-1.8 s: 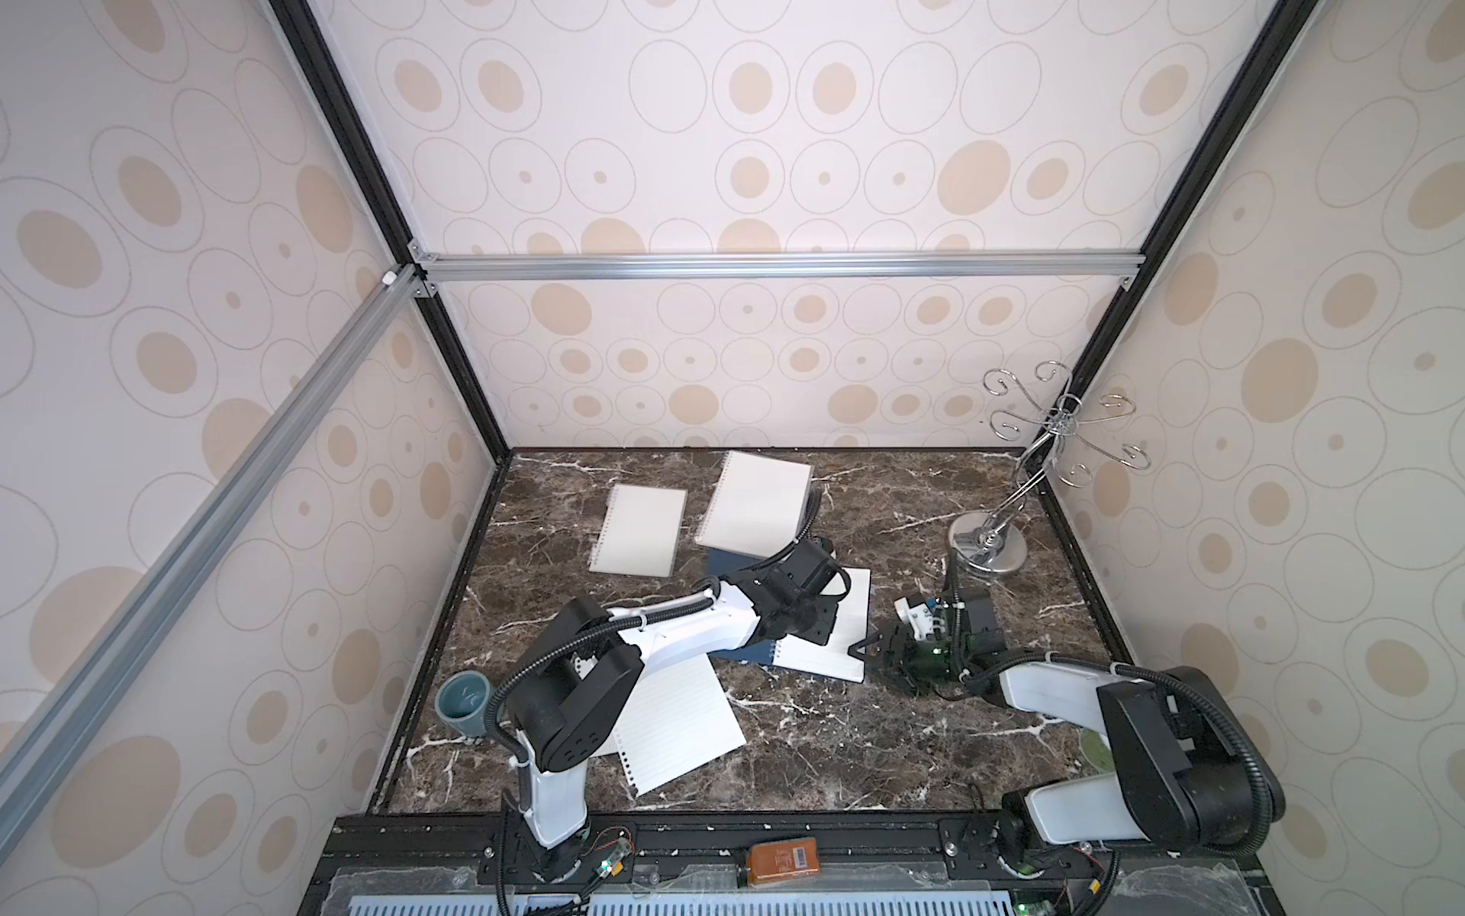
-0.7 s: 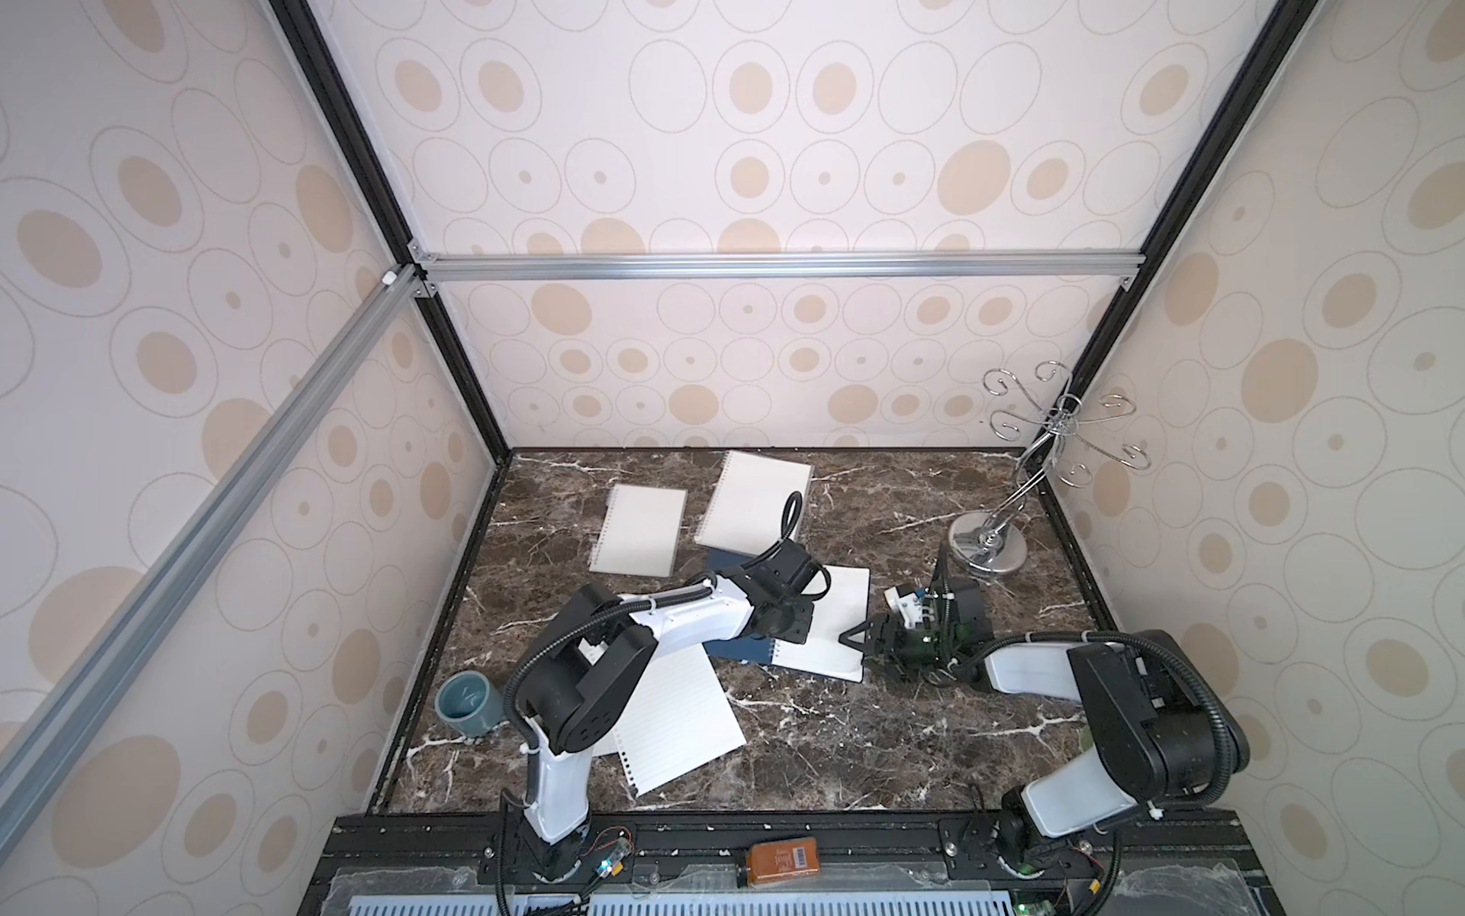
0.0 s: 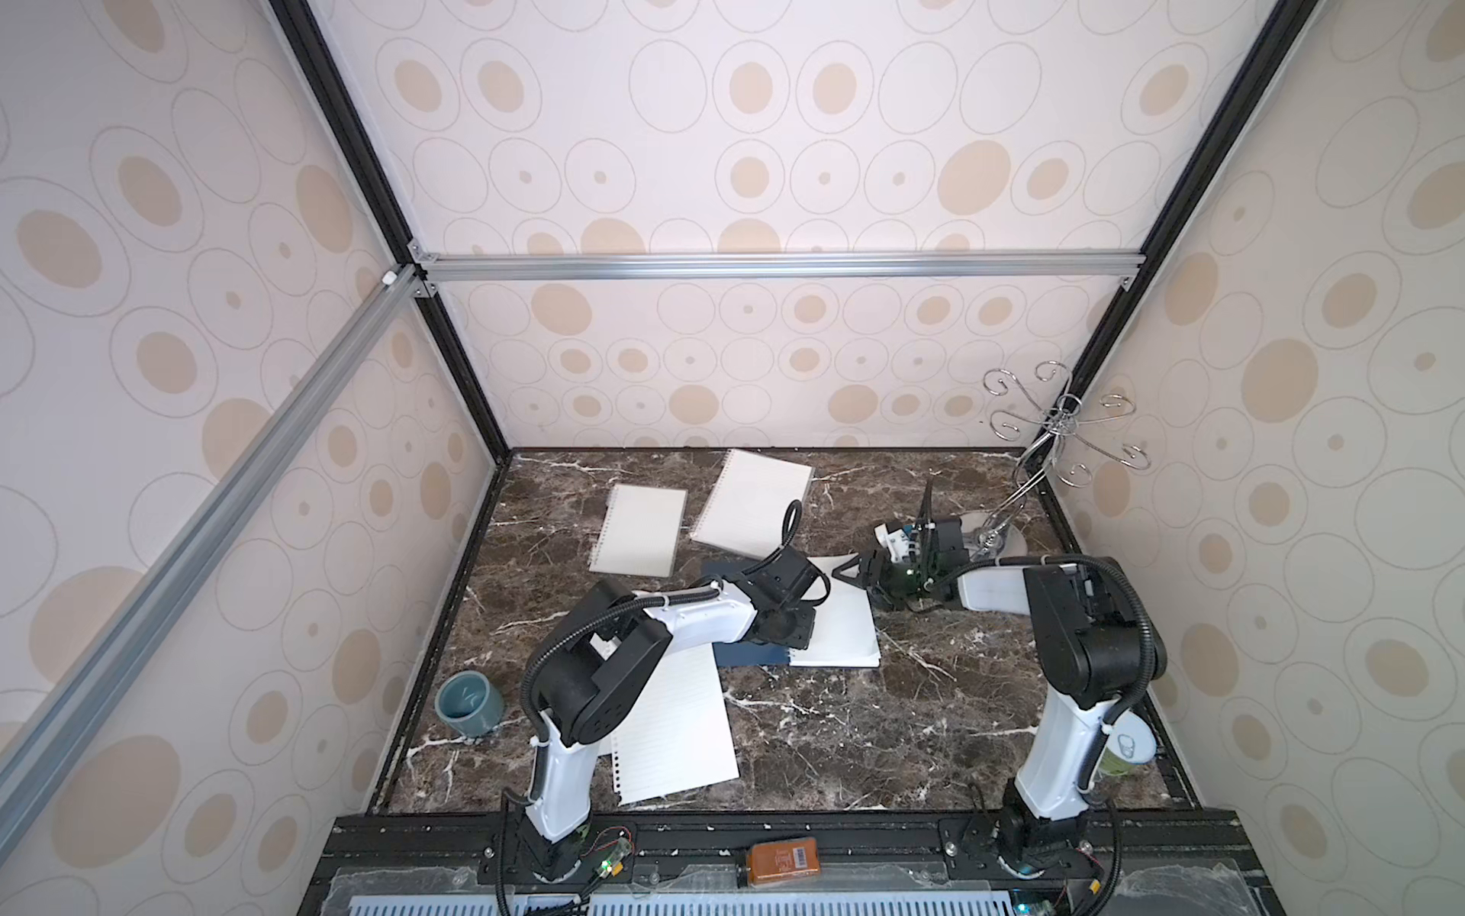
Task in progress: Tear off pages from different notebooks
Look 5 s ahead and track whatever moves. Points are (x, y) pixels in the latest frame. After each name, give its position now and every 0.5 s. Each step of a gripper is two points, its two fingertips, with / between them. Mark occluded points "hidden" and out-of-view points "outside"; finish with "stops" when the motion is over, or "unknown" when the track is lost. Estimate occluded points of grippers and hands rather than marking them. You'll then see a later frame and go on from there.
blue-covered spiral notebook: (790, 611) (808, 627) (808, 629) (809, 631) (810, 635) (812, 632) (813, 626) (809, 617) stops
small white perforated page: (833, 611) (849, 616) (849, 617) (850, 619) (852, 624) (843, 635) (799, 702) (818, 712) (878, 686) (930, 677) (944, 679)
left gripper: (815, 618)/(806, 650) (833, 625)/(824, 657) (831, 569)/(819, 597) (828, 531)/(814, 555) (823, 557)/(807, 578) (833, 559)/(815, 578) (843, 556)/(826, 576) (842, 550)/(827, 571) (832, 534)/(820, 556) (820, 511)/(808, 537) (773, 531)/(763, 556)
right gripper: (833, 570)/(849, 582) (835, 556)/(849, 568) (827, 574)/(839, 586) (819, 590)/(830, 601) (814, 596)/(826, 608) (789, 639)/(799, 649) (765, 716)/(775, 724) (811, 682)/(820, 690) (883, 636)/(890, 645) (946, 635)/(951, 644) (964, 636)/(968, 647)

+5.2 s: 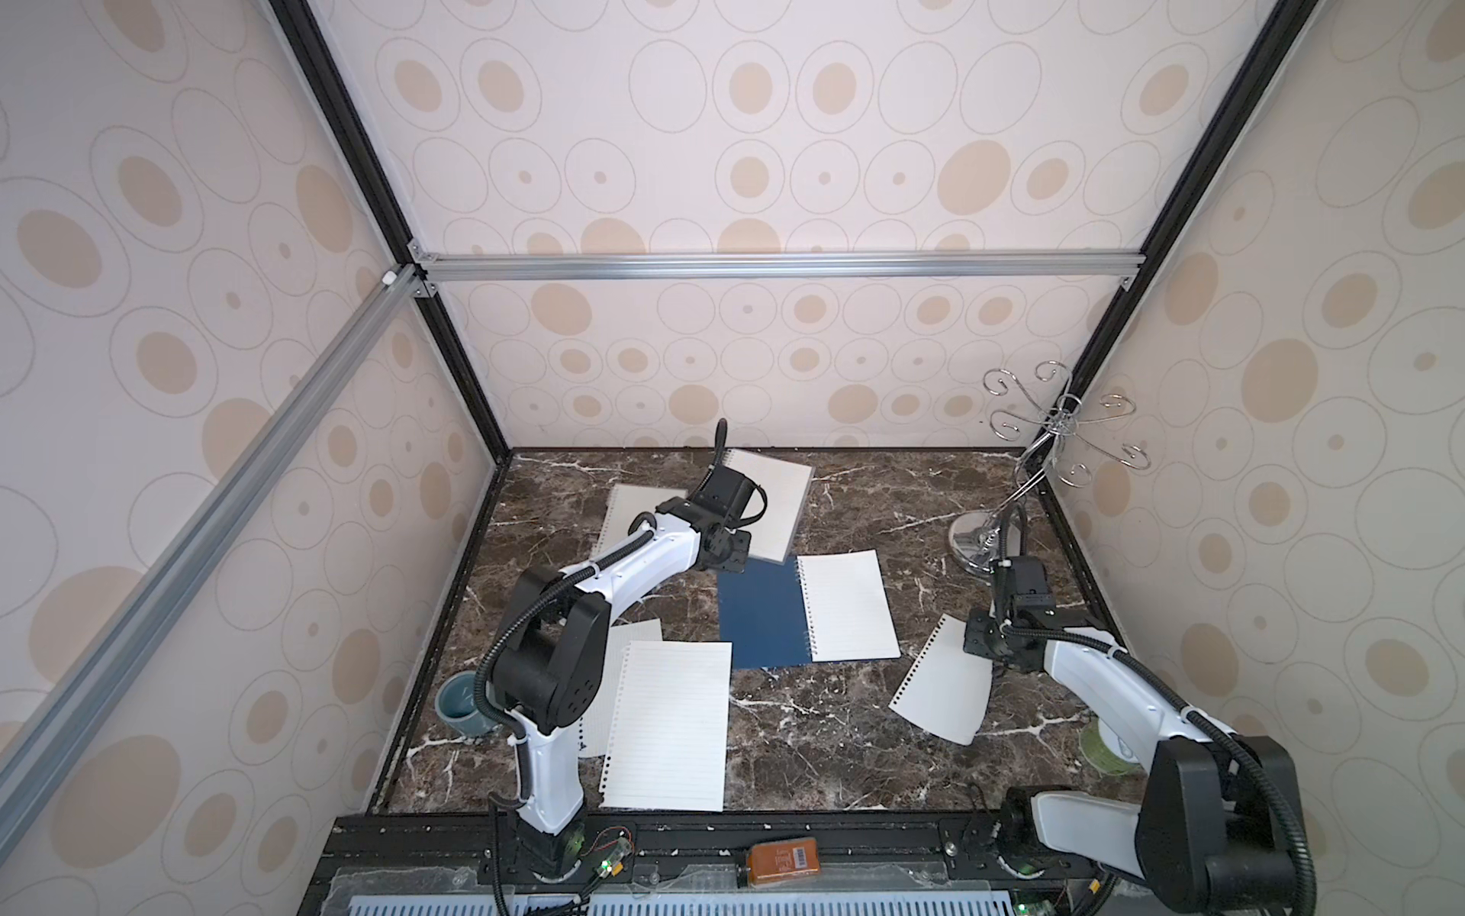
blue-covered spiral notebook: (806, 609) (806, 609) (806, 609) (806, 609) (806, 609) (812, 610) (845, 611) stops
small white perforated page: (945, 680) (956, 672) (945, 669) (945, 669) (945, 669) (952, 669) (984, 673) (989, 673) (991, 666) stops
left gripper: (751, 543)/(742, 568) (744, 560)/(735, 588) (753, 575)/(743, 602) (775, 574)/(766, 599) (759, 569)/(751, 596) (741, 580)/(734, 608) (748, 572)/(744, 600) (769, 550)/(765, 582) (783, 543)/(776, 572) (783, 550)/(776, 582) (776, 531)/(769, 563)
right gripper: (966, 637)/(971, 648) (982, 629)/(987, 643) (988, 621)/(992, 643) (954, 602)/(957, 625) (861, 602)/(867, 621) (807, 598)/(818, 614) (838, 589)/(847, 605) (829, 584)/(838, 602) (829, 657)/(838, 673) (806, 630)/(817, 653) (824, 637)/(833, 657)

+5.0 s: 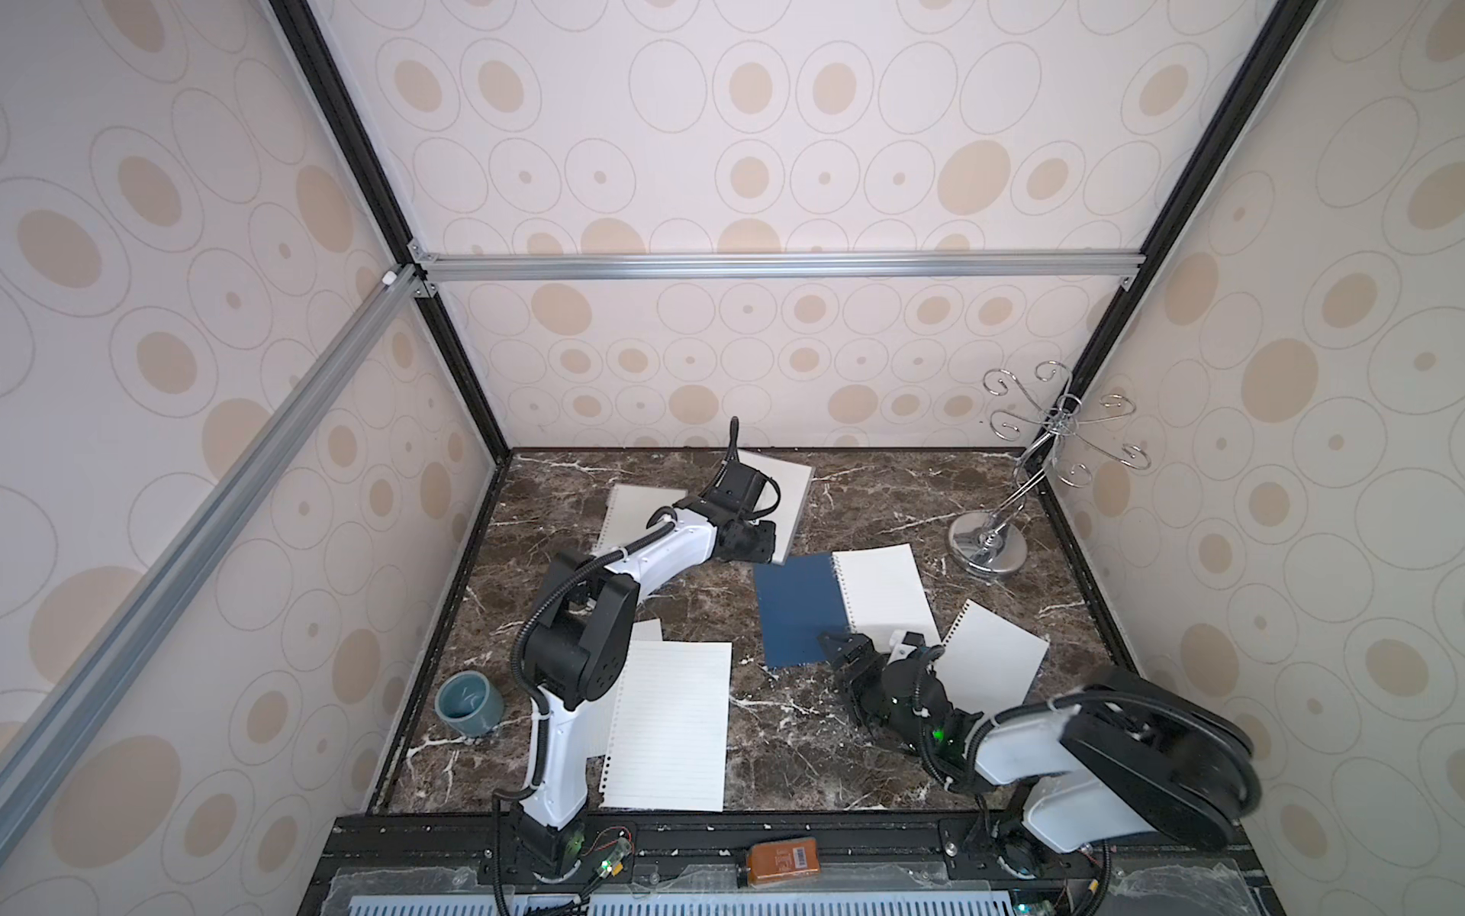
left gripper: (776, 531)/(769, 563) (790, 559)/(781, 589) (815, 591)/(804, 621) (841, 624)/(828, 654) (831, 619)/(819, 649) (768, 557)/(760, 589) (768, 549)/(761, 581) (780, 562)/(773, 594) (791, 572)/(783, 604) (799, 581)/(789, 610) (778, 540)/(771, 570)
right gripper: (824, 637)/(833, 657) (868, 657)/(874, 678) (873, 630)/(882, 660) (878, 603)/(889, 643) (870, 598)/(877, 638) (843, 628)/(839, 654) stops

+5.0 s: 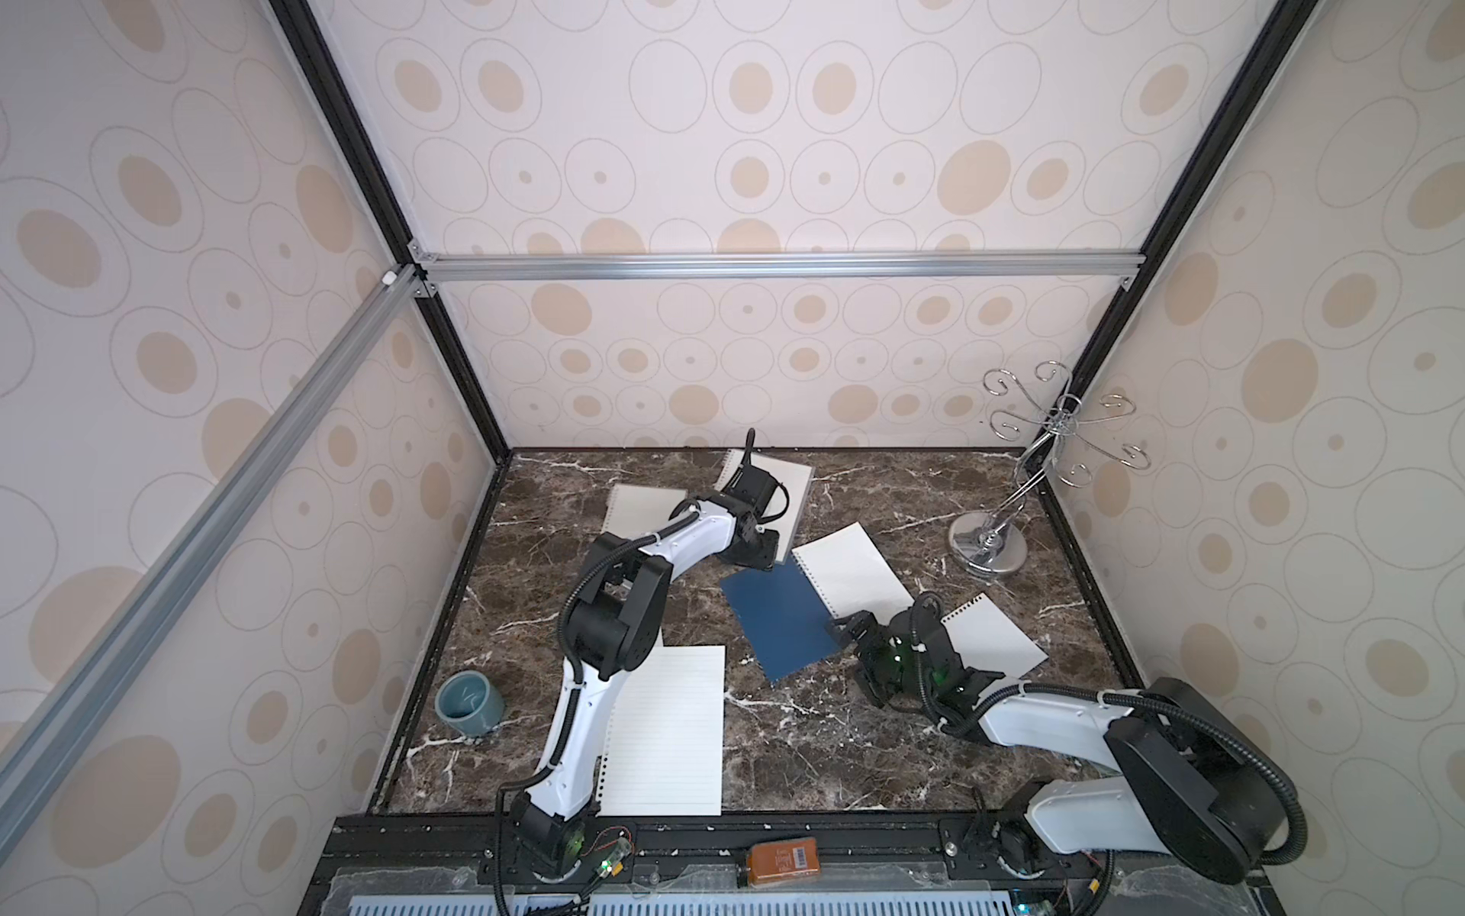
blue-covered spiral notebook: (820, 600) (824, 607) (826, 607) (824, 600) (821, 594) (820, 590) (820, 589) (820, 589) (817, 575) stops
left gripper: (778, 540)/(771, 570) (787, 566)/(778, 595) (813, 582)/(801, 611) (824, 593)/(810, 621) (820, 583)/(807, 612) (799, 589)/(790, 620) (773, 602)/(768, 634) (776, 589)/(772, 621) (771, 589)/(767, 621) (769, 584)/(767, 616) (771, 575)/(769, 607)
right gripper: (835, 621)/(845, 646) (838, 621)/(847, 646) (833, 623)/(845, 646) (824, 616)/(835, 641) (826, 609)/(837, 635) (829, 600)/(841, 628) (834, 595)/(844, 624) (835, 600)/(841, 626) (822, 593)/(829, 621) stops

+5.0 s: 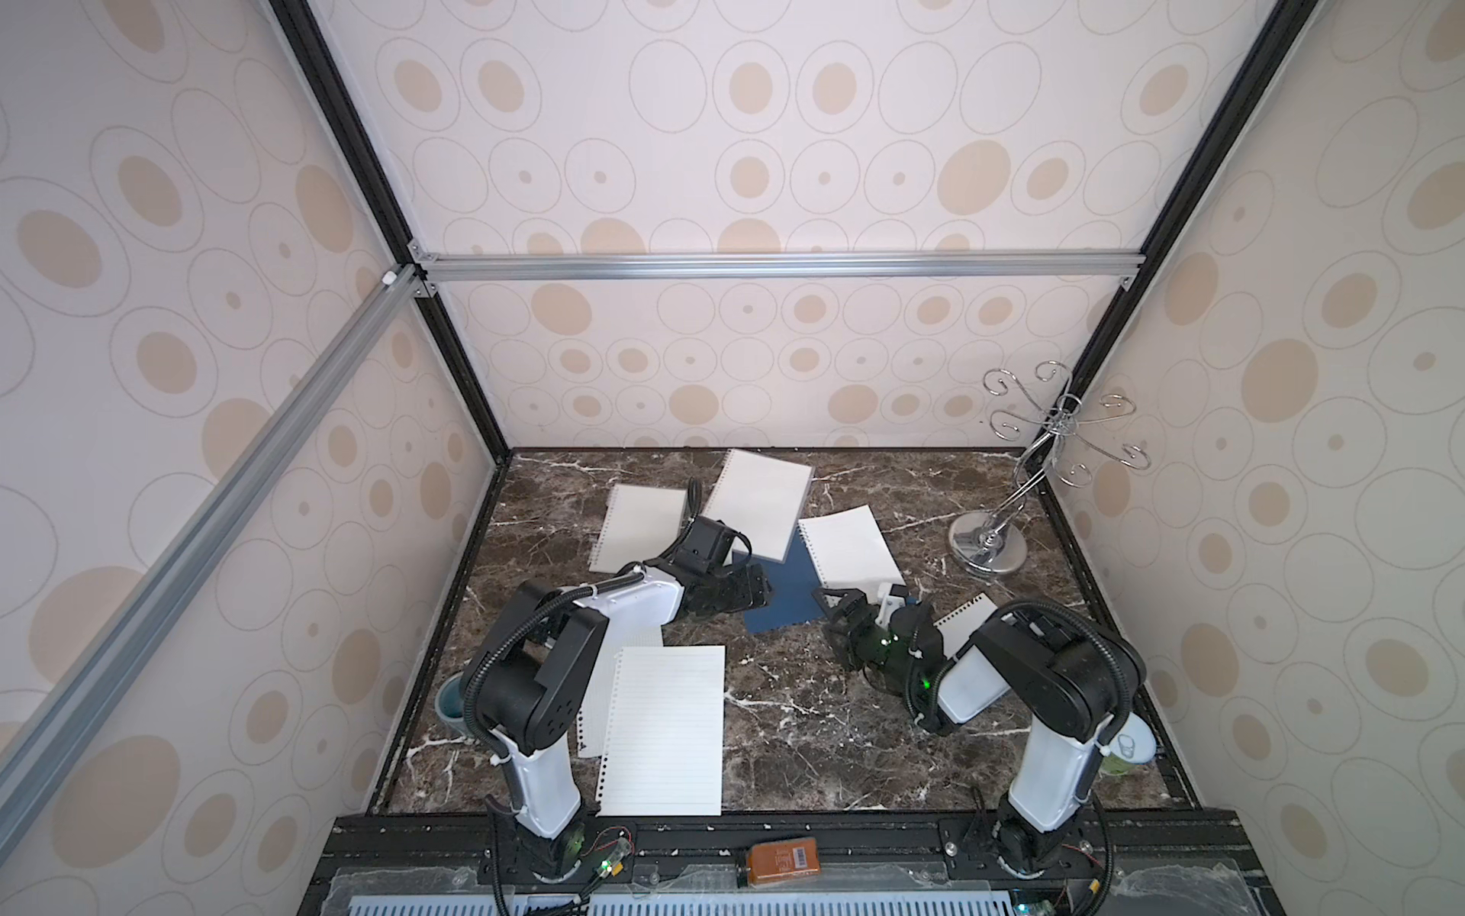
left gripper: (771, 575)/(769, 607) (815, 570)/(807, 601) (858, 566)/(845, 595) (874, 582)/(861, 611) (876, 579)/(862, 610) (884, 568)/(870, 600) (870, 547)/(863, 577) (874, 552)/(865, 584) (873, 555)/(864, 587) (863, 559)/(854, 589) (858, 568)/(849, 600)
right gripper: (822, 591)/(829, 621) (826, 592)/(832, 621) (831, 593)/(835, 621) (835, 616)/(840, 641) (840, 614)/(844, 639) (865, 602)/(865, 627) (838, 586)/(847, 611) (845, 591)/(845, 616) (846, 592)/(846, 618) (850, 587)/(856, 613) (868, 591)/(878, 617)

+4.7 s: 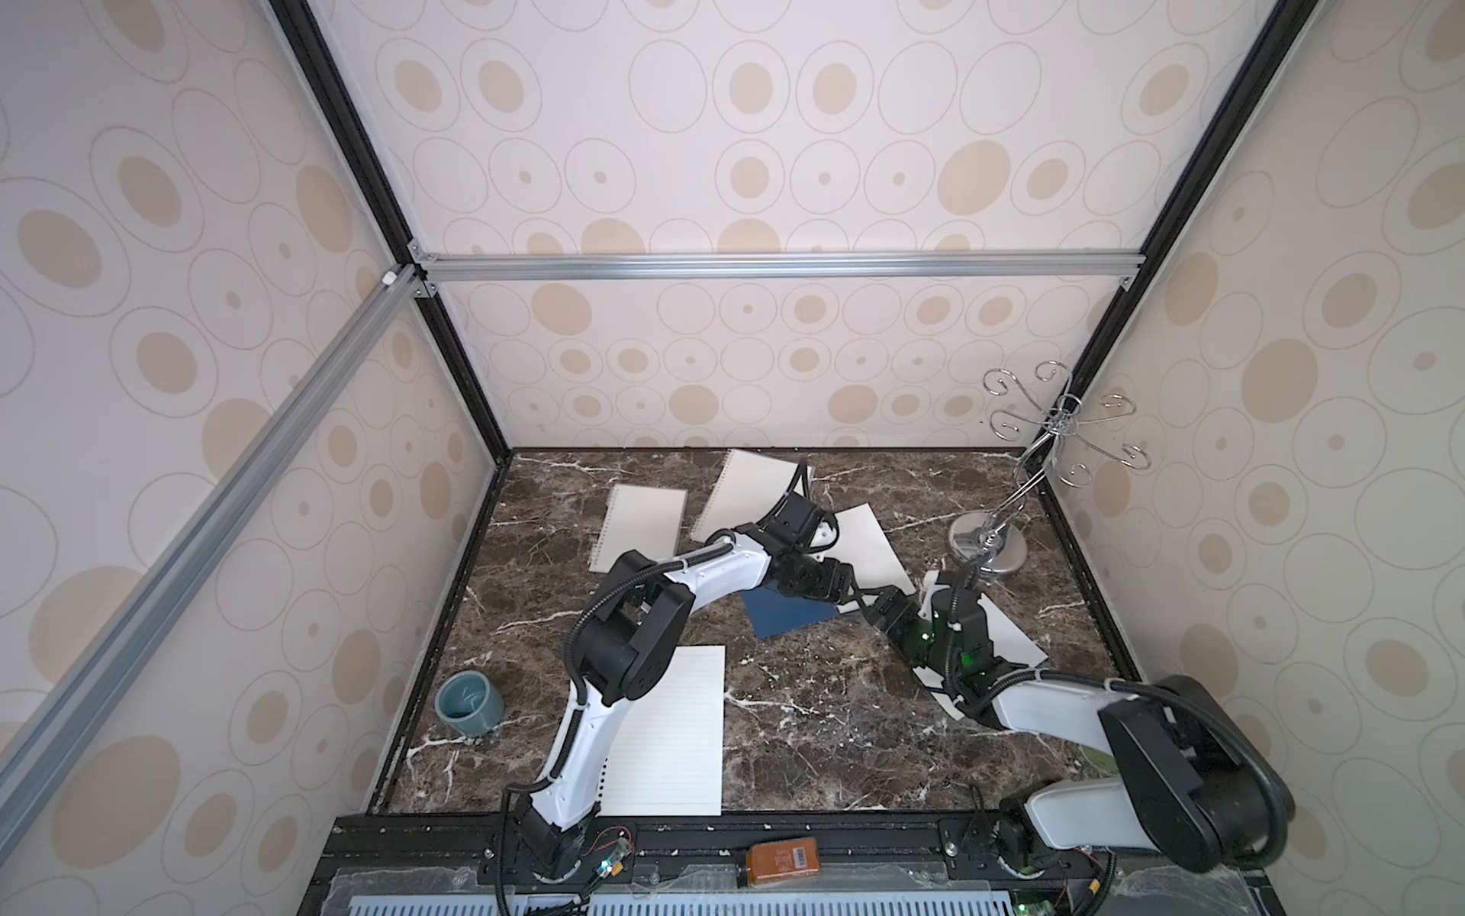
blue-covered spiral notebook: (824, 570) (822, 569) (821, 567) (821, 568) (831, 579) (841, 591) (844, 595) (842, 595) (847, 593) (856, 582) (865, 567)
left gripper: (856, 572)/(847, 605) (859, 565)/(850, 597) (861, 558)/(854, 590) (860, 549)/(853, 581) (845, 537)/(838, 569) (830, 525)/(823, 557) (813, 535)/(806, 567) (794, 561)/(787, 593) (813, 570)/(803, 602) (806, 538)/(798, 571) (796, 500)/(789, 534)
right gripper: (861, 591)/(870, 616) (873, 592)/(883, 617) (885, 592)/(896, 618) (893, 594)/(905, 619) (883, 599)/(896, 624) (874, 605)/(887, 628) (866, 606)/(880, 628) (861, 605)/(874, 625) (858, 595)/(870, 618) (856, 580)/(870, 610) (864, 551)/(876, 589)

